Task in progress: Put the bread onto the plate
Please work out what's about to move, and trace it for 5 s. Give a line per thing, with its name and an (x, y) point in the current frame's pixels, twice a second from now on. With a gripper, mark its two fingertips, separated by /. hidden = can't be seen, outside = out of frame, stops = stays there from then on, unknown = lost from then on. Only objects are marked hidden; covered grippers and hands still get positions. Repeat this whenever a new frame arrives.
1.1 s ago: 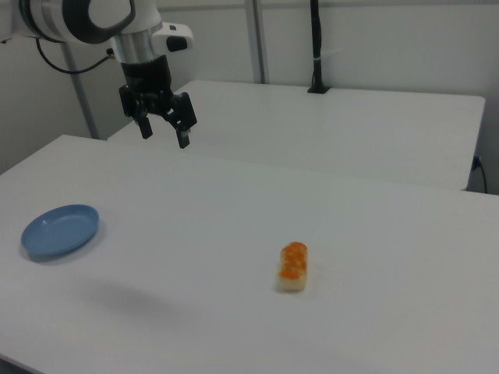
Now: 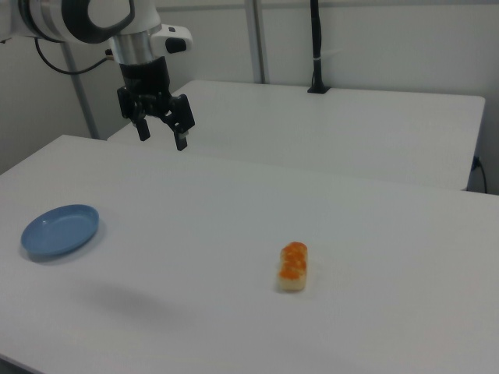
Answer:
orange-topped bread: (293, 266) (293, 266) (293, 266) (293, 266) (293, 266) (292, 266) (262, 255) (191, 225) (122, 197) (91, 215) (75, 224)
gripper: (181, 148)/(147, 140) (195, 149)/(157, 144) (232, 163)/(189, 162) (271, 202)/(229, 201) (291, 239)/(251, 236) (304, 263)/(267, 258) (300, 264)/(276, 261) (219, 206)/(196, 203) (123, 195)/(103, 192) (65, 218)/(48, 214) (57, 220)/(41, 214)

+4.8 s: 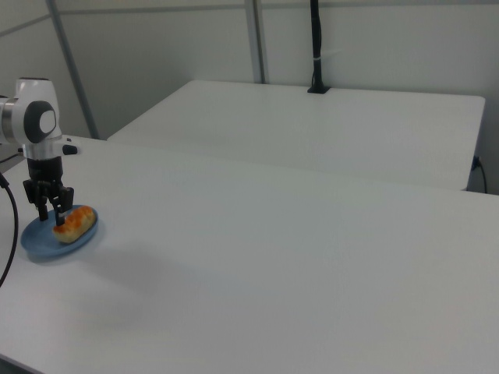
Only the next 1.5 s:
gripper: (60, 225)/(44, 221) (60, 215)/(37, 207) (65, 176)/(40, 168) (117, 140)/(91, 129)

